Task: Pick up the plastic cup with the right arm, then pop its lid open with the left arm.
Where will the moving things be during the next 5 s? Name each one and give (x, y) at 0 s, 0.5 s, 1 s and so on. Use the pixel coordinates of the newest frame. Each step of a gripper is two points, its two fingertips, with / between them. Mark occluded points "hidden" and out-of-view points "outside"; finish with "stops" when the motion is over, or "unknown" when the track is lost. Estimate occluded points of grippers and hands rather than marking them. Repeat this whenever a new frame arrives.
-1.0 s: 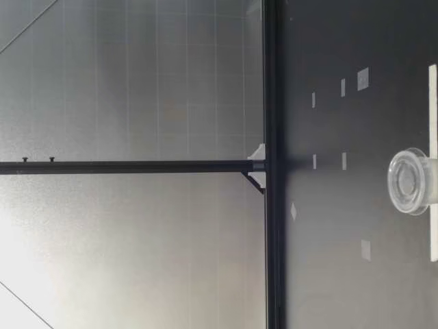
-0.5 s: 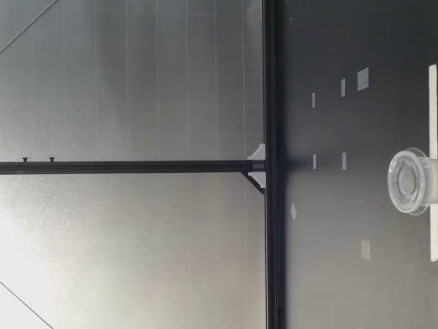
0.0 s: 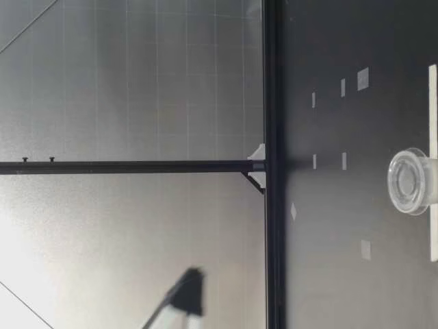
translucent plastic cup: (420, 181) (420, 181) (420, 181) (420, 181) (419, 181) (415, 181) (418, 179) (421, 177) (250, 85) (88, 46) (149, 72)
clear round plastic lid: (407, 182) (407, 182) (407, 182) (407, 182) (406, 182) (405, 184) (413, 186) (420, 187) (235, 93) (59, 49) (113, 71)
left gripper: (200, 271)/(192, 268) (297, 219)/(287, 215) (345, 205)/(337, 201) (384, 198)/(375, 195) (408, 201)/(400, 198) (417, 204)/(408, 200) (420, 208)/(411, 204) (423, 212)/(414, 207) (270, 207)/(270, 206) (143, 172)/(184, 168) (89, 160)/(175, 147)
right gripper: outside (323, 51)/(307, 56) (413, 117)/(386, 121) (437, 146)/(412, 143) (437, 162)/(416, 158) (437, 173)/(420, 169) (437, 175)/(422, 171) (437, 178)/(424, 174) (269, 83)/(261, 96) (99, 50)/(107, 72) (169, 82)/(168, 98)

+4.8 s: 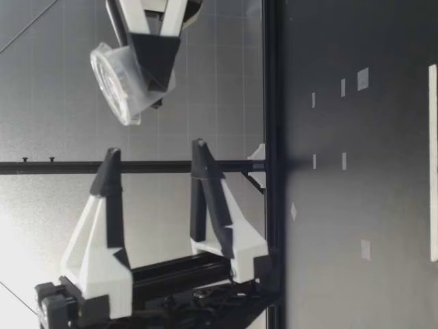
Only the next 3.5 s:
translucent plastic cup: (139, 81) (165, 60) (134, 30) (46, 4) stops
clear round plastic lid: (110, 86) (118, 49) (170, 75) (381, 168) (423, 177) stops
left gripper: (114, 149)/(198, 141) (51, 176)/(140, 157) (35, 200)/(117, 178) (122, 202)/(146, 189) (138, 202)/(150, 190) stops
right gripper: (158, 90)/(157, 107) (186, 69)/(186, 86) (152, 38)/(157, 57) (66, 5)/(72, 24) (65, 0)/(70, 25) stops

